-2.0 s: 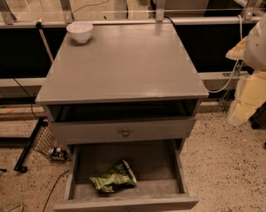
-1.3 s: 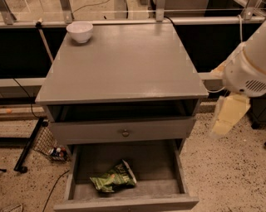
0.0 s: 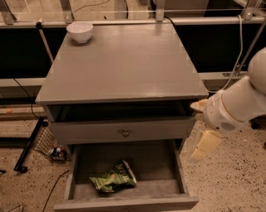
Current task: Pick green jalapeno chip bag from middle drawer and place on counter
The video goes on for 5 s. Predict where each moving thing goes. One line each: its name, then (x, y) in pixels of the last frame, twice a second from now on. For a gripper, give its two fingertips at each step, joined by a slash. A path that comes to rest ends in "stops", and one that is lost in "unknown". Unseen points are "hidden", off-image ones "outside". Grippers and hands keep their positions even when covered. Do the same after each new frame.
robot gripper with yellow fingers: (191, 106)/(192, 161) (182, 115)/(181, 166) (180, 121)/(178, 171) (180, 128)/(177, 177) (177, 138)/(174, 185) (175, 140)/(171, 185) (169, 143)/(165, 186) (160, 146)/(156, 188) (155, 149)/(152, 189) (152, 150)/(148, 188) (147, 151)/(143, 188)

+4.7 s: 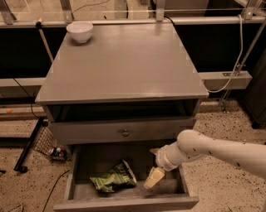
green jalapeno chip bag: (114, 178) (114, 178) (114, 178) (114, 178) (114, 178) (114, 178) (114, 178) (113, 179) (110, 182) (116, 178) (123, 177)
robot gripper with yellow fingers: (150, 150)/(146, 187) (145, 152)/(141, 188) (139, 153)/(136, 189) (134, 154)/(131, 190) (130, 154)/(128, 190) (126, 156)/(126, 191) (123, 158)/(126, 192) (120, 164)/(123, 189) (119, 170)/(121, 181) (126, 169)/(126, 174) (133, 168)/(133, 173)

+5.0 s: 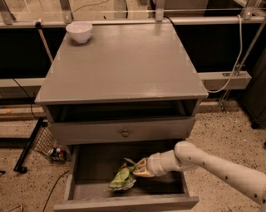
green jalapeno chip bag: (123, 177) (128, 176) (129, 176) (133, 176) (136, 175) (138, 171) (142, 163) (144, 159) (145, 155) (146, 145) (146, 133)
robot gripper with yellow fingers: (133, 168)/(133, 173) (140, 167)/(139, 173) (141, 166)/(140, 173) (146, 166)/(145, 173) (148, 166)/(148, 173) (151, 161)/(151, 169) (155, 154)/(155, 162) (158, 149)/(158, 158) (159, 145)/(159, 154) (161, 135)/(160, 144) (161, 122)/(161, 131)

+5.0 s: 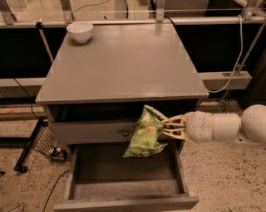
green jalapeno chip bag: (146, 133) (146, 125) (146, 116) (147, 106) (149, 91) (152, 77) (153, 68) (152, 64) (151, 65) (152, 69) (153, 71)
robot gripper with yellow fingers: (161, 122)/(161, 131) (160, 112)/(161, 122) (160, 103)/(160, 112) (160, 92)/(160, 101) (162, 78)/(163, 87) (165, 64)/(165, 72) (165, 55)/(165, 63) (164, 52)/(164, 60) (163, 53)/(163, 61) (166, 37)/(165, 79) (174, 31)/(170, 85)

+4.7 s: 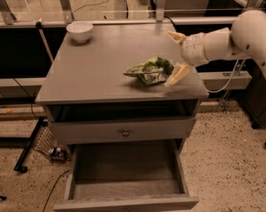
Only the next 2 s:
robot gripper with yellow fingers: (167, 32)/(166, 85) (177, 30)/(173, 84) (188, 29)/(179, 83) (203, 27)/(189, 82) (227, 25)/(205, 80)

